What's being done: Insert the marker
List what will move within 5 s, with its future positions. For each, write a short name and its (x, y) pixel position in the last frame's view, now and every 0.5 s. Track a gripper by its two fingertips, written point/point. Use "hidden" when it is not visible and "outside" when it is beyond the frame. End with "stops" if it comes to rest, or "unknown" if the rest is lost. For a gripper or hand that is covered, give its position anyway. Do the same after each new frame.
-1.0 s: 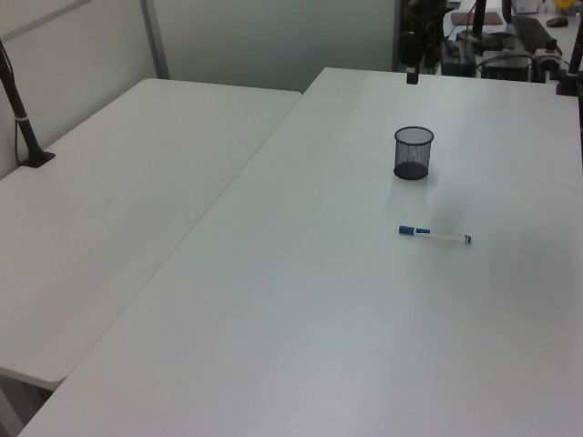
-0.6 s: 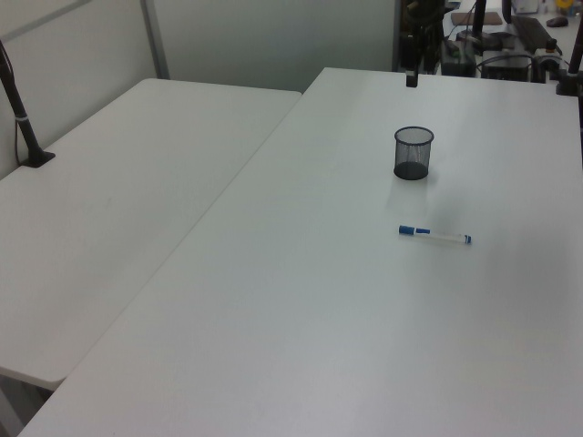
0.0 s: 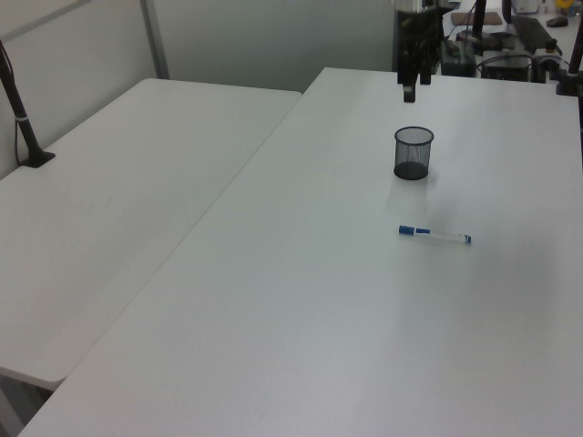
blue and white marker: (435, 235) (435, 235) (435, 235) (435, 235) (435, 235) (435, 235) (434, 233) (418, 216) (405, 160) (388, 111) (384, 97)
gripper: (425, 86)/(410, 103) (429, 124)/(426, 143) (427, 179)/(428, 199) (418, 215)/(416, 236) (415, 222)/(413, 235) (415, 227)/(412, 239) (413, 230)/(412, 235) (402, 220)/(401, 225) (386, 152)/(384, 156) (370, 85)/(367, 88) (373, 80)/(370, 83)

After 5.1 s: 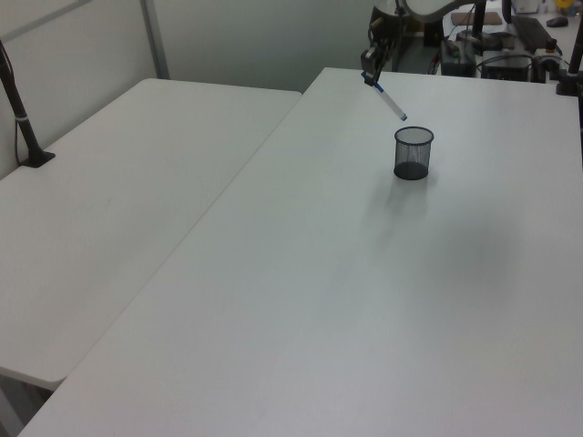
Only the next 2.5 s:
blue and white marker: (383, 96) (392, 104) (399, 113) (402, 126) (411, 143) (411, 143)
gripper: (374, 82)/(370, 85) (381, 89)/(378, 92) (389, 98)/(386, 101) (396, 106)/(391, 111) (400, 100)/(391, 109) (417, 81)/(402, 96)

